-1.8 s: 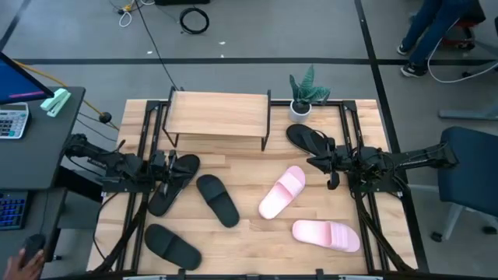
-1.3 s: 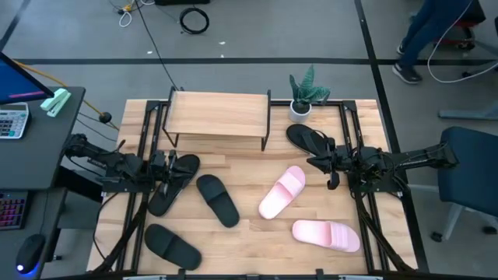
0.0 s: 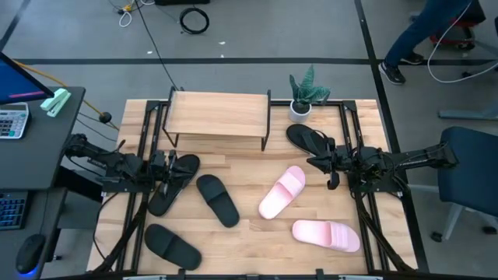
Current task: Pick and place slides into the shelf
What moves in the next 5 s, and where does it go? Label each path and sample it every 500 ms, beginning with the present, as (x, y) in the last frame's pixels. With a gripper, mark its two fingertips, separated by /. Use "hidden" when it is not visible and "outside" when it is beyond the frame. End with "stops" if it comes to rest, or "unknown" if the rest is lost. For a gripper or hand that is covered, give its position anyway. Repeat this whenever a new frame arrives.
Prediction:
robot's left gripper: (194, 174)/(193, 176) (194, 174)/(193, 176) (194, 174)/(193, 176) (194, 173)/(193, 175) (183, 162)/(182, 164) (197, 168)/(196, 170) (215, 188)/(215, 189) (213, 189)/(213, 190) (207, 185)/(207, 186) stops
robot's right gripper: (306, 161)/(306, 160) (306, 161)/(306, 160) (306, 161)/(306, 160) (306, 161)/(306, 160) (307, 159)/(307, 158) (310, 157)/(309, 156) (307, 170)/(304, 162) (244, 209)/(241, 201) (220, 201)/(217, 195) (218, 186)/(215, 180) (214, 184)/(212, 177)

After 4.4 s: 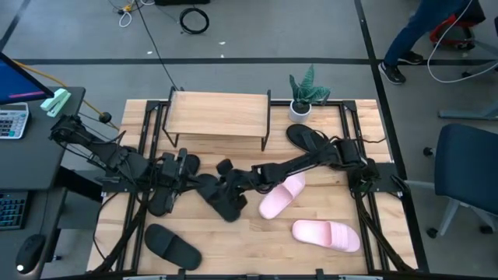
black slide sandal: (218, 198) (217, 193) (217, 190) (232, 153) (252, 101) (251, 109) (257, 113) (255, 116) (254, 120) stops
robot's right gripper: (218, 190)/(215, 184) (216, 184)/(214, 178) (213, 180)/(213, 179) (235, 137)/(235, 137) (261, 91)/(262, 90) (261, 99)/(262, 98) (264, 103)/(267, 100) (261, 107)/(267, 102) (260, 110)/(265, 104) (249, 133)/(253, 126) (250, 164)/(250, 163)

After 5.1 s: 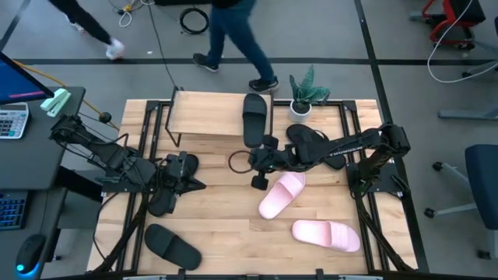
robot's left gripper: (206, 187)/(206, 188) (206, 187)/(206, 188) (208, 189)/(208, 190) (211, 247)/(210, 248) (235, 267)/(234, 270) (201, 260)/(205, 266) (177, 255)/(183, 259) (164, 242)/(168, 245) (166, 243)/(171, 246) (161, 236)/(164, 237) (158, 235)/(160, 236)
robot's right gripper: (249, 162)/(249, 161) (249, 144)/(249, 143) (245, 164)/(245, 164) (250, 201)/(250, 201) (248, 191)/(248, 190) (247, 182)/(247, 181) (251, 179)/(250, 179) stops

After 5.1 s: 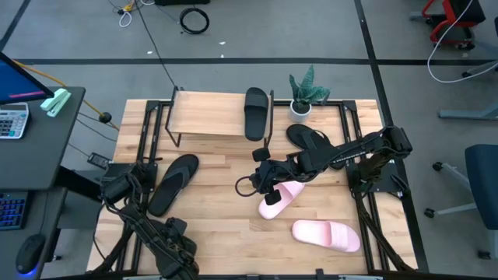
black slide sandal: (168, 238) (183, 243) (222, 222) (246, 177) (233, 123) (225, 110) (226, 108) (230, 108) (234, 108) stops
robot's left gripper: (159, 235)/(159, 235) (178, 237)/(178, 237) (215, 213)/(215, 213) (244, 169)/(244, 169) (232, 118)/(232, 118) (220, 101)/(220, 101) (232, 97)/(232, 97) (237, 98)/(237, 99) (239, 101)/(241, 108) (245, 108)/(249, 119) (259, 178)/(258, 188)
robot's right gripper: (250, 179)/(250, 179) (250, 179)/(250, 179) (274, 144)/(275, 143) (295, 140)/(295, 139) (298, 140)/(299, 139) (299, 141)/(299, 140) (299, 142)/(299, 141) (299, 142)/(299, 141) (298, 143)/(299, 143) (298, 147)/(298, 146) (308, 187)/(308, 186)

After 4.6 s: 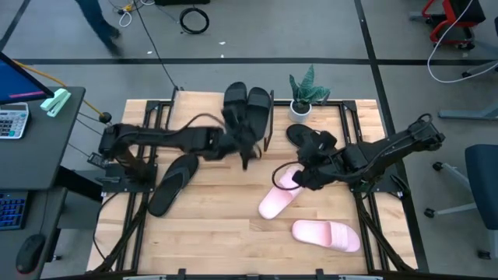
pink slide sandal: (282, 192) (282, 192) (282, 192) (282, 192) (282, 192) (283, 192) (283, 191) (291, 183) (295, 171) (282, 182) (254, 175)
robot's left gripper: (252, 120)/(256, 131) (258, 180)/(257, 191) (260, 178)/(260, 189) (261, 179)/(261, 190) (266, 179)/(266, 190) (273, 179)/(273, 190) (272, 174)/(273, 185) (272, 174)/(273, 184) (272, 174)/(273, 185) (263, 199)/(262, 207) (240, 189)/(241, 192)
robot's right gripper: (298, 152)/(298, 152) (309, 189)/(310, 189) (302, 193)/(303, 191) (313, 215)/(314, 211) (327, 227)/(329, 223) (284, 200)/(285, 194) (284, 189)/(285, 184) (295, 176)/(296, 171) (297, 161)/(298, 158) (291, 179)/(292, 179) (266, 155)/(266, 154)

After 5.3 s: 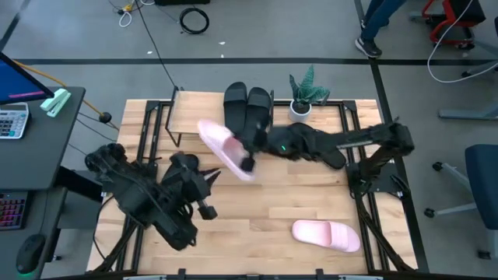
black slide sandal: (258, 114) (258, 114) (258, 114) (258, 114) (258, 114) (258, 114) (258, 114) (258, 114) (258, 114) (262, 116) (268, 117)
black slide sandal: (235, 108) (235, 108) (235, 108) (235, 108) (235, 108) (235, 108) (235, 108) (235, 108) (235, 108) (240, 109) (247, 111)
pink slide sandal: (226, 149) (205, 111) (206, 108) (206, 106) (206, 106) (206, 106) (206, 106) (206, 106) (207, 106) (214, 108) (223, 110)
robot's left gripper: (218, 167)/(220, 170) (205, 155)/(206, 157) (205, 163)/(206, 165) (206, 164)/(206, 165) (210, 155)/(210, 156) (193, 121)/(193, 121) (192, 107)/(192, 107) (186, 101)/(186, 101) (194, 95)/(194, 95) (203, 98)/(203, 98) (210, 101)/(210, 101)
robot's right gripper: (231, 133)/(232, 133) (211, 100)/(211, 99) (220, 95)/(222, 93) (218, 99)/(221, 94) (241, 120)/(243, 115) (293, 130)/(293, 130) (298, 138)/(298, 138) stops

